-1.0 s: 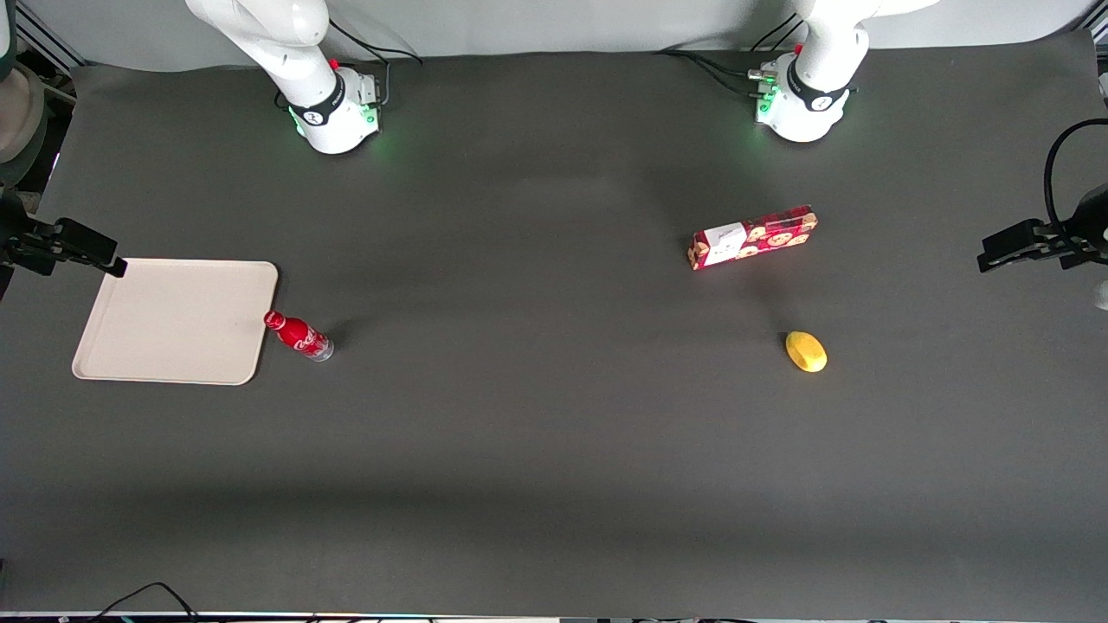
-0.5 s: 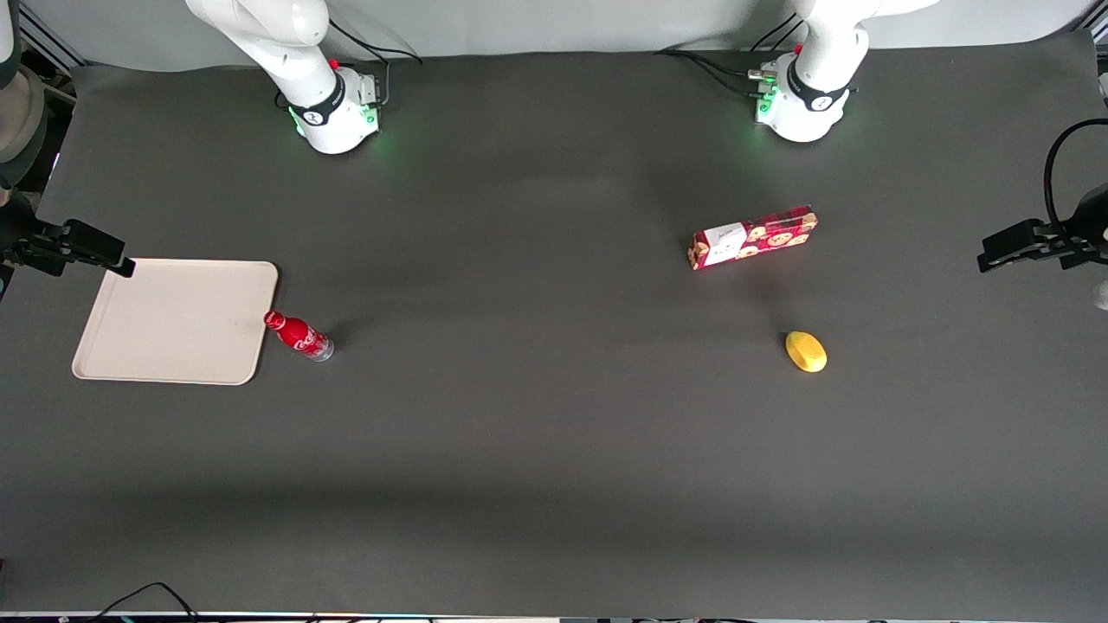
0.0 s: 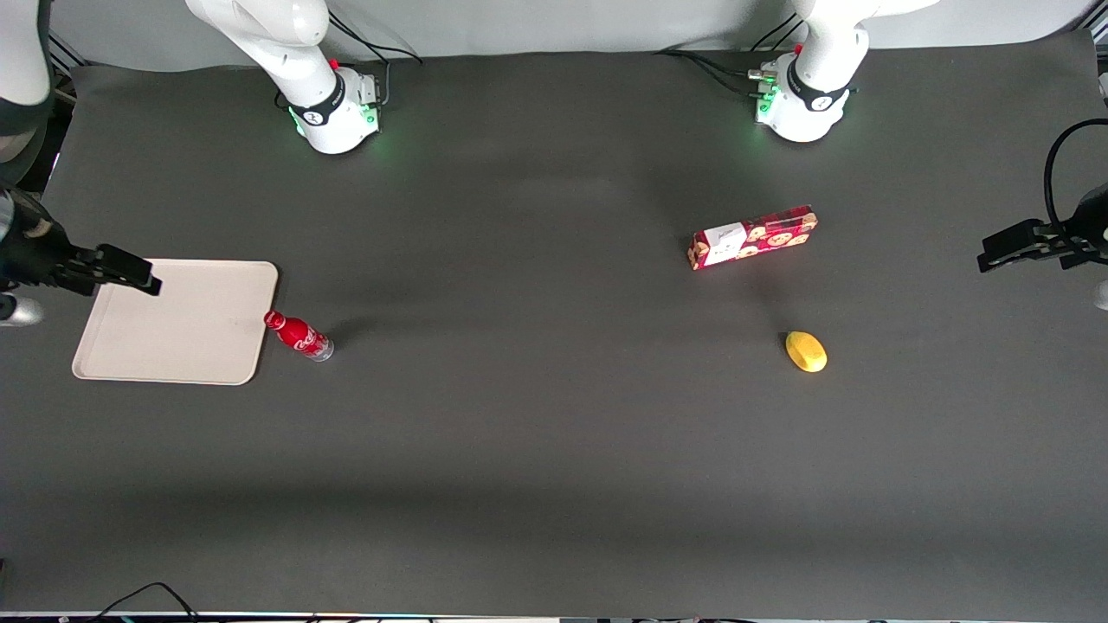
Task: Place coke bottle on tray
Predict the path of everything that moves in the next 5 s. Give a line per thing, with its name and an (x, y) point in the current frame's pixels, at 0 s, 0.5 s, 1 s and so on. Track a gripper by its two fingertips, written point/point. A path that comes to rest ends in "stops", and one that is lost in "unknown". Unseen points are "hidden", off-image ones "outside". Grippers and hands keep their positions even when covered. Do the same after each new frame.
red coke bottle: (301, 337) (301, 337) (301, 337) (301, 337) (301, 337) (292, 335) (274, 330) (243, 322) (133, 299) (35, 283) (15, 315)
gripper: (99, 290)/(160, 290) (196, 321)/(248, 318) (245, 323)/(293, 319) (249, 322)/(297, 318) (251, 326)/(298, 321) (263, 328)/(296, 324) (276, 328)/(293, 327) (215, 306)/(235, 306) (105, 272)/(129, 274) outside outside

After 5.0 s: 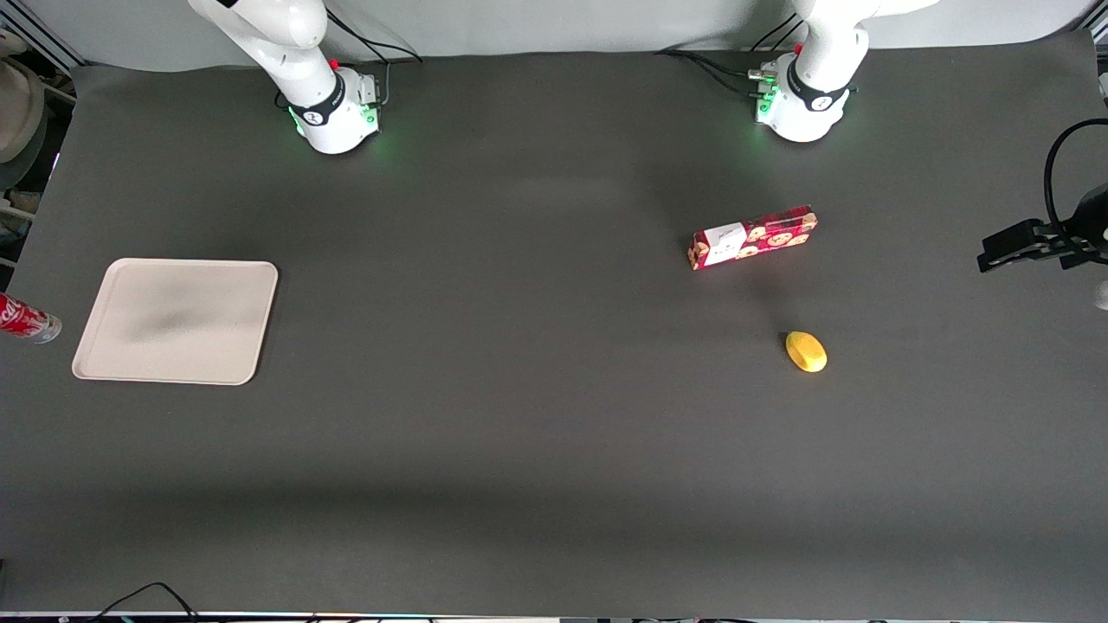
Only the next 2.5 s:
red coke bottle: (12, 315) (62, 318) (83, 317) stops
gripper: outside (23, 308)/(43, 306) (45, 308)/(63, 305) (42, 309)/(70, 305) outside/(49, 320) (28, 343)/(94, 335)

